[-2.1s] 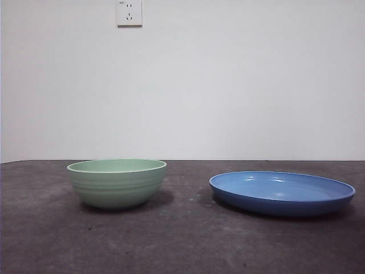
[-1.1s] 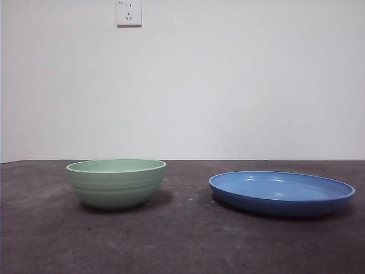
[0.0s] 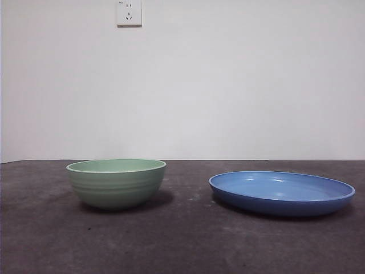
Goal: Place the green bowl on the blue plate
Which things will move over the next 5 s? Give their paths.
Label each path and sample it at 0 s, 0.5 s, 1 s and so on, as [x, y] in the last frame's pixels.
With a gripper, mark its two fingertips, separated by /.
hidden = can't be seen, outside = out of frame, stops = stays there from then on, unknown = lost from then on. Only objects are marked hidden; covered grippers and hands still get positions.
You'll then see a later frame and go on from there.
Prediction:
green bowl: [116, 183] [116, 183] [116, 183] [116, 183] [116, 183] [116, 183] [116, 183] [116, 183] [117, 183] [119, 179] [157, 125]
left gripper: outside outside outside outside [14, 60]/[52, 22] [45, 92]/[86, 76] [58, 151]/[99, 141] [63, 174]/[102, 167] [73, 175]/[88, 173] [76, 171]/[87, 170] [113, 119]/[122, 116]

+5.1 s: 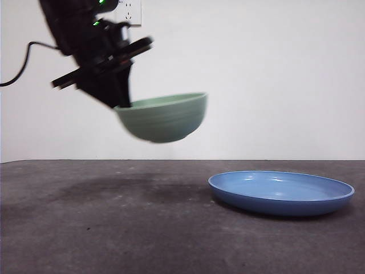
green bowl: [162, 117] [217, 106] [257, 141] [268, 168] [273, 171] [276, 177] stops
left gripper: [119, 112]/[127, 109] [175, 108]/[181, 103] [214, 142]/[220, 138] [225, 167]/[231, 163] [229, 169]/[235, 166] [227, 170]/[241, 164] [223, 143]/[245, 135] [220, 108]/[249, 98] [173, 21]/[202, 15] outside [77, 9]/[107, 0]

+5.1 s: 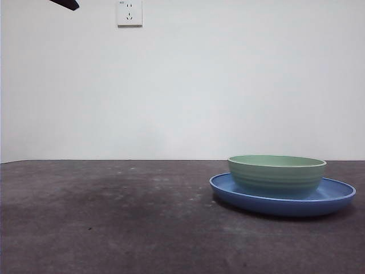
green bowl: [277, 178] [277, 178] [277, 178] [277, 178] [277, 178] [269, 164] [224, 148] [172, 135] [168, 174] [166, 178] [166, 178]
blue plate: [282, 194] [282, 194] [282, 194] [282, 194] [282, 194] [275, 181] [228, 165] [174, 153] [170, 189] [170, 192] [170, 192]
right gripper: outside outside outside [340, 136]/[361, 148] [331, 188]/[349, 195] [326, 177]/[335, 180] [282, 162]/[290, 164] [231, 152]/[239, 154] [227, 187]/[235, 188] [220, 178]/[240, 188] [264, 67]/[287, 80]

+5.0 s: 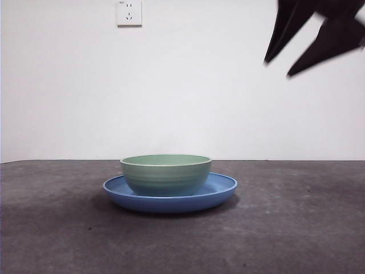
right gripper: [266, 63]/[289, 76] [297, 0]/[320, 5] outside outside outside outside outside outside outside outside outside

